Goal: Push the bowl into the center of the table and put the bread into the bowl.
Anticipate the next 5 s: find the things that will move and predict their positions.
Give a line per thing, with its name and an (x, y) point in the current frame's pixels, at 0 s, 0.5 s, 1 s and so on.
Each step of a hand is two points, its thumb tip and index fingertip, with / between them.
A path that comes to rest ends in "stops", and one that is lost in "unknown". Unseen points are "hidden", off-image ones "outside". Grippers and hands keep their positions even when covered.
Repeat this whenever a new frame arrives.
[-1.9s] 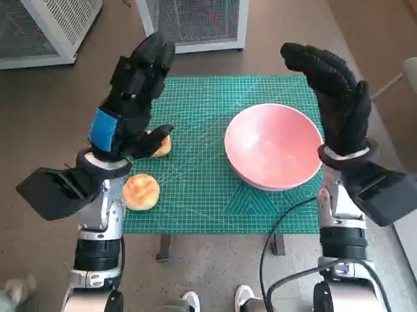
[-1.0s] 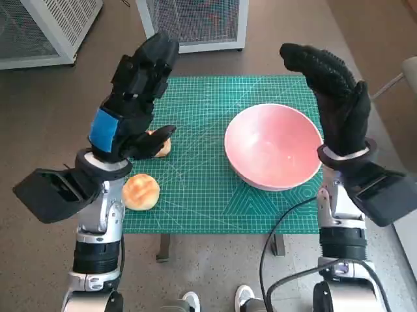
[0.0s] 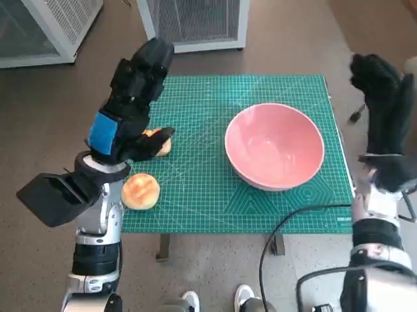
pink bowl: (274, 147) (274, 147) (274, 147) (269, 148) (250, 151) (240, 153) (230, 154) (226, 155) stops
hand on the left: (173, 129)/(171, 46) (172, 132)/(170, 49) (167, 132)/(164, 49) (162, 136)/(159, 57) (156, 139)/(152, 60) (154, 140)/(149, 62) (151, 141)/(145, 64) (150, 140)/(143, 65) (149, 138)/(140, 64) (147, 136)/(138, 63) (145, 145)/(140, 81)
hand on the right: (410, 75)/(357, 57) (403, 94)/(369, 86) (370, 111)/(341, 109) (352, 115)/(322, 116) (338, 118)/(308, 112) (330, 113)/(300, 107) (323, 107)/(291, 102) (335, 100)/(290, 88) (361, 92)/(292, 69) (386, 84)/(295, 49) (391, 84)/(296, 47)

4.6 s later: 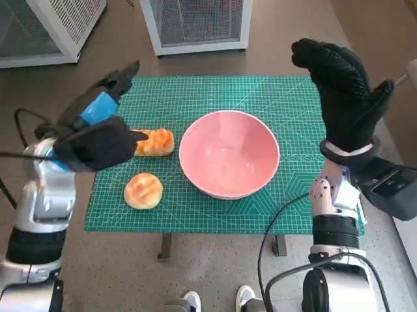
oblong ridged bread: (147, 143) (147, 143) (147, 143) (147, 143) (147, 143) (150, 133) (162, 99) (196, 126) (231, 152) (234, 162) (235, 155)
hand on the left: (147, 136)/(137, 63) (145, 147)/(141, 85) (142, 158)/(145, 108) (140, 169)/(149, 130) (143, 159)/(151, 127) (145, 149)/(153, 116) (152, 118)/(164, 79) (181, 138)/(202, 105) (210, 158)/(240, 130) (209, 171)/(242, 138) (194, 176)/(225, 124)
hand on the right: (391, 83)/(295, 45) (391, 84)/(296, 48) (391, 86)/(296, 50) (391, 87)/(297, 53) (392, 88)/(297, 54) (395, 90)/(298, 55) (395, 90)/(298, 53) (391, 91)/(295, 57) (387, 92)/(292, 60) (389, 94)/(294, 61) (387, 97)/(293, 63)

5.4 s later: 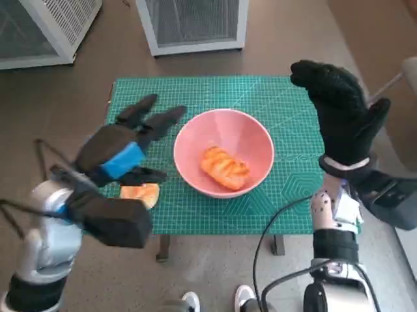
round bread bun: (140, 192) (140, 192) (140, 192) (140, 192) (140, 192) (141, 191) (157, 170) (176, 145) (195, 120) (220, 121) (233, 127)
hand on the left: (166, 176)/(185, 109) (128, 199)/(142, 128) (127, 215)/(144, 148) (127, 213)/(154, 157) (133, 212)/(160, 160) (137, 209)/(158, 165) (151, 188)/(173, 147) (168, 163)/(193, 124) (184, 138)/(212, 101) (209, 137)/(238, 104) (224, 143)/(252, 108)
hand on the right: (387, 100)/(295, 66) (383, 97)/(291, 66) (378, 96)/(286, 68) (379, 94)/(285, 68) (382, 95)/(288, 68) (383, 97)/(291, 67) (382, 98)/(291, 68) (381, 99)/(290, 70) (379, 99)/(289, 71) (382, 99)/(292, 70) (384, 99)/(294, 69)

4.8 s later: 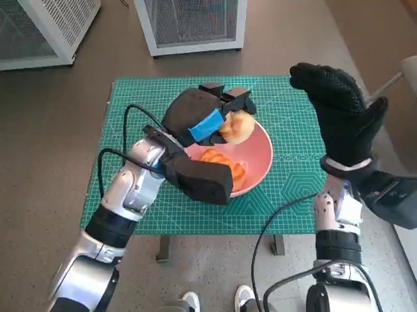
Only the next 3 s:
round bread bun: (235, 126) (230, 129) (237, 137) (239, 148) (238, 149) (236, 148) (235, 148)
hand on the left: (225, 140)/(254, 111) (222, 146)/(250, 105) (223, 145)/(246, 91) (207, 117)/(215, 45) (170, 104)/(173, 24) (160, 106)/(162, 23) (156, 111)/(159, 25)
hand on the right: (384, 99)/(293, 69) (385, 100)/(296, 69) (382, 100)/(294, 68) (383, 96)/(293, 63) (380, 88)/(290, 54) (378, 82)/(286, 47) (377, 77)/(283, 40)

